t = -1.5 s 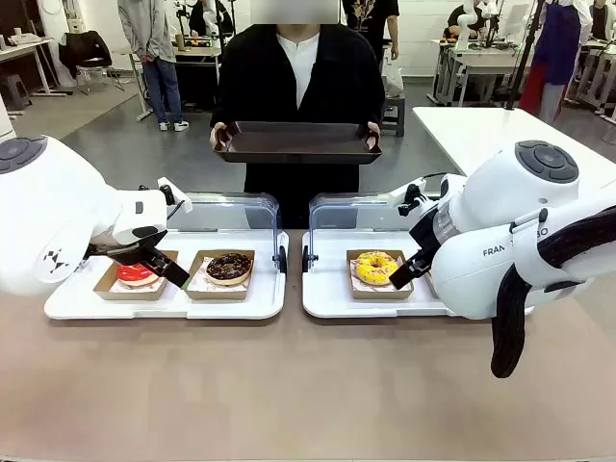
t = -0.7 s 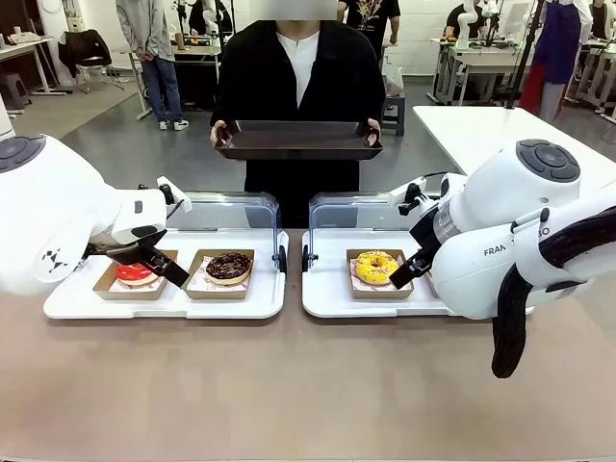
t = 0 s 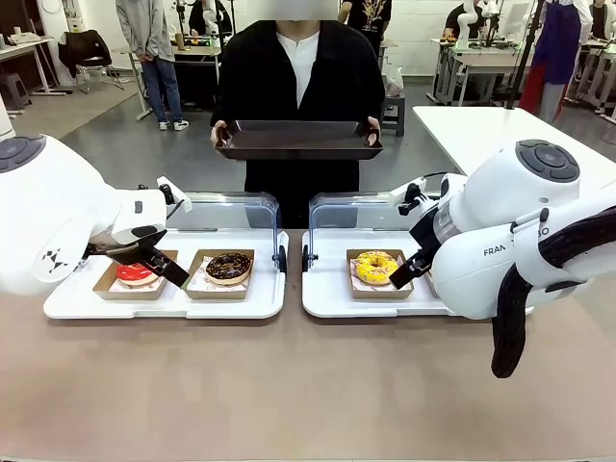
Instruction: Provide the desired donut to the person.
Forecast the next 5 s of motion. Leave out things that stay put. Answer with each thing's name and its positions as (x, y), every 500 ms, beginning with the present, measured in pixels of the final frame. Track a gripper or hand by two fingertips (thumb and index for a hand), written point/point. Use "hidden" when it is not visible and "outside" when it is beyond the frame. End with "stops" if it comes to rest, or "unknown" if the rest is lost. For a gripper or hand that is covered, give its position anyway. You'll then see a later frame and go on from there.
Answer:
hand on the left: (225, 124)/(222, 142) (226, 124)/(223, 141) (226, 124)/(223, 141) (227, 124)/(224, 141) (228, 124)/(224, 142) (229, 124)/(225, 142) (231, 124)/(227, 142) (232, 123)/(229, 141) (233, 119)/(231, 140) (179, 110)/(173, 130) (155, 117)/(147, 141)
hand on the right: (369, 119)/(371, 143) (370, 119)/(371, 143) (370, 118)/(371, 143) (369, 118)/(371, 142) (368, 119)/(372, 142) (368, 121)/(372, 143) (369, 124)/(373, 144) (371, 127)/(375, 146) (375, 127)/(380, 148) stops
robot's left gripper: (184, 285)/(154, 264) (148, 245)/(119, 224) (80, 190)/(56, 171) (82, 191)/(57, 172) (62, 150)/(44, 136) (17, 116)/(29, 109) (23, 120)/(41, 124) (17, 120)/(30, 121) (13, 129)/(26, 128) stops
robot's right gripper: (427, 263)/(394, 285) (466, 219)/(431, 240) (534, 177)/(503, 190) (531, 176)/(499, 191) (545, 124)/(549, 131) (569, 115)/(607, 117) (577, 134)/(612, 135) stops

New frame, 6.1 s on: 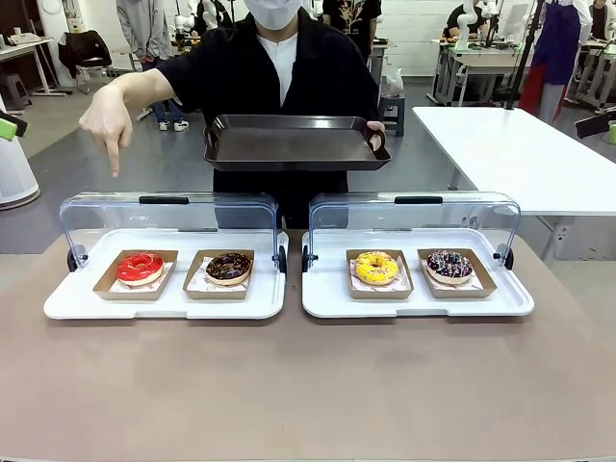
black serving tray: (295, 142) (299, 143) (302, 144) (305, 144) stops
hand on the left: (126, 143)/(115, 175) (133, 145)/(122, 176) (139, 148)/(128, 177) (145, 149)/(133, 177) (145, 149)/(133, 177) (144, 149)/(132, 178) (146, 149)/(133, 179) (146, 150)/(133, 181) stops
robot's left gripper: (14, 133)/(27, 130) (24, 178)/(54, 167) (60, 243)/(90, 217) (76, 276)/(99, 246) (77, 277)/(99, 247) (77, 278)/(99, 247) (85, 289)/(107, 258) (100, 304)/(120, 273) (104, 306)/(122, 275) (100, 309)/(117, 278) (109, 298)/(111, 296)

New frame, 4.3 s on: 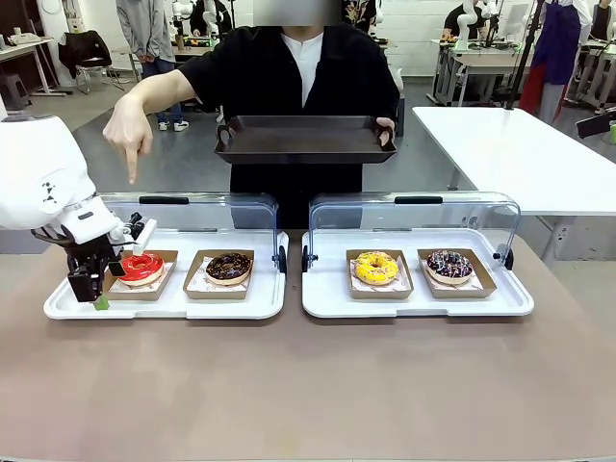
red glazed donut in cardboard box: (137, 273) (137, 273) (136, 274) (134, 274) (132, 274) (106, 229) (91, 178) (116, 160) (121, 157) stops
black serving tray: (305, 140) (305, 140) (305, 139) (303, 137) (302, 136) (302, 137) (301, 141) (299, 148) (299, 162) (289, 178) (284, 182)
hand on the left: (146, 152)/(132, 183) (145, 153)/(131, 183) (144, 153)/(129, 184) (142, 152)/(128, 183) (141, 151)/(127, 182) (154, 136)/(143, 159) (178, 125)/(171, 142) (212, 129)/(211, 150) (213, 143)/(210, 165) (201, 159)/(197, 178) (197, 162)/(193, 180)
hand on the right: (377, 120)/(382, 143) (377, 121)/(382, 143) (377, 121)/(382, 143) (376, 120)/(380, 142) (375, 118)/(379, 141) (375, 119)/(380, 142) (374, 122)/(379, 144) (374, 129)/(378, 152) (380, 139)/(386, 166) (383, 156)/(386, 184) (379, 160)/(383, 188)
robot's left gripper: (103, 309)/(121, 278) (103, 304)/(113, 285) (106, 306)/(114, 291) (108, 299)/(109, 298) (104, 290)/(104, 290) (42, 245)/(42, 245) (45, 183)/(45, 183) (87, 161)/(87, 161) stops

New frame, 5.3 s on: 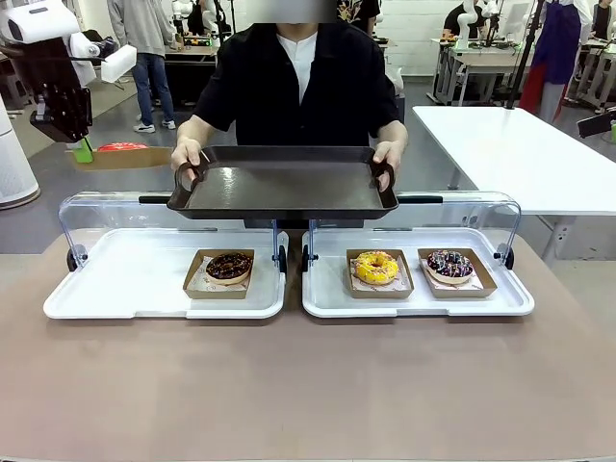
red glazed donut in cardboard box: (121, 157) (134, 138) (155, 106) (176, 128) (198, 151) (217, 170) (219, 173) (219, 171) (218, 169) stops
black serving tray: (283, 182) (282, 183) (279, 184) (277, 183) (276, 182) (275, 182) (275, 183) (275, 180) (273, 177) stops
hand on the left: (195, 162)/(192, 180) (194, 162)/(191, 181) (192, 162)/(190, 180) (190, 161)/(187, 180) (188, 161)/(184, 181) (186, 161)/(182, 181) (187, 162)/(183, 182) (185, 158)/(181, 179) (183, 155)/(178, 175) (179, 151)/(175, 172) (182, 148)/(177, 168)
hand on the right: (375, 160)/(381, 188) (373, 161)/(380, 189) (372, 163)/(378, 191) (370, 162)/(377, 190) (368, 162)/(375, 189) (367, 162)/(373, 189) (367, 162)/(374, 189) (365, 160)/(373, 186) (363, 158)/(371, 184) (359, 157)/(367, 182) (360, 154)/(367, 179)
robot's left gripper: (88, 161)/(88, 161) (87, 148)/(87, 148) (119, 108)/(119, 107) (178, 129)/(178, 129) (188, 156)/(188, 155) (193, 179)/(193, 179) (196, 187)/(196, 187) (189, 187)/(203, 168) (187, 179)/(198, 166) (172, 142)/(190, 127) (168, 141)/(189, 124)

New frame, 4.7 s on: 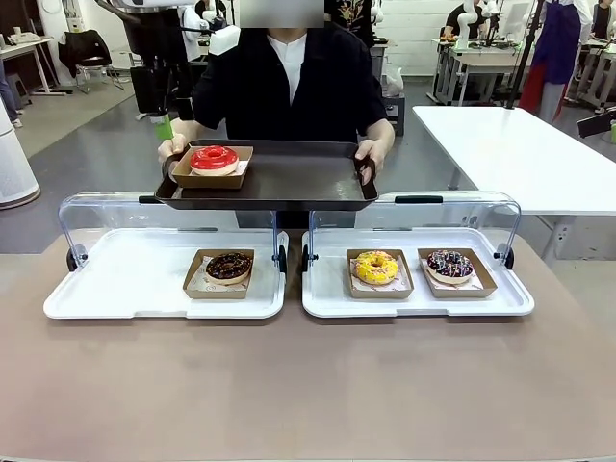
red glazed donut in cardboard box: (213, 167) (218, 164) (222, 161) (227, 158) (239, 143) (249, 144) (255, 148) (262, 151) stops
black serving tray: (268, 175) (272, 172) (276, 168) (280, 165) (291, 150) (297, 151) (302, 154) (307, 156) stops
hand on the left: (178, 149)/(173, 170) (184, 147)/(180, 167) (190, 144)/(186, 163) (195, 142)/(192, 160) (208, 130)/(203, 149) (215, 125)/(210, 143) (215, 122)/(209, 140) (215, 119)/(207, 137) (219, 125)/(212, 151) (228, 144)/(223, 175) (233, 158)/(230, 191)
hand on the right: (357, 156)/(365, 181) (362, 152)/(368, 178) (367, 148)/(372, 175) (372, 144)/(375, 172) (384, 129)/(379, 155) (378, 129)/(378, 157) (377, 134)/(379, 159) stops
robot's left gripper: (168, 140)/(190, 123) (168, 141)/(189, 124) (168, 141)/(189, 124) (108, 74)/(122, 58) (30, 107)/(50, 91) (24, 157)/(49, 132) (32, 134)/(53, 114) stops

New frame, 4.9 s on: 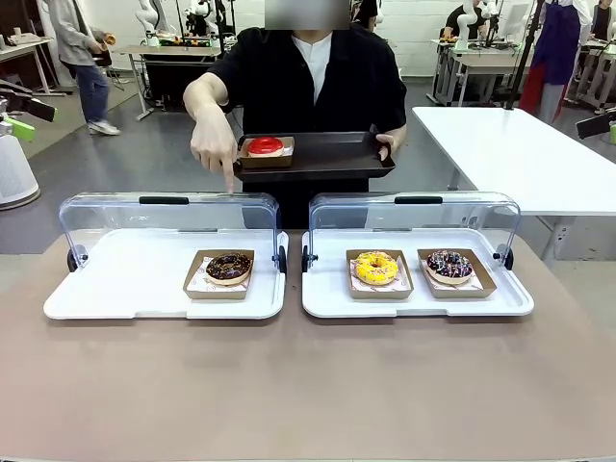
hand on the left: (234, 159)/(231, 192) (228, 157)/(225, 191) (222, 155)/(221, 189) (222, 155)/(220, 188) (221, 154)/(219, 187) (220, 154)/(218, 186) (220, 153)/(218, 185) (220, 153)/(218, 185) (221, 155)/(219, 186) stops
robot's left gripper: (34, 136)/(56, 117) (34, 136)/(56, 117) (34, 136)/(56, 117) (32, 123)/(71, 116) (126, 164)/(156, 152) (173, 222)/(192, 206) (188, 245)/(206, 226) (188, 250)/(206, 230) (195, 263)/(214, 240) (201, 295)/(218, 265) (187, 301)/(202, 272)

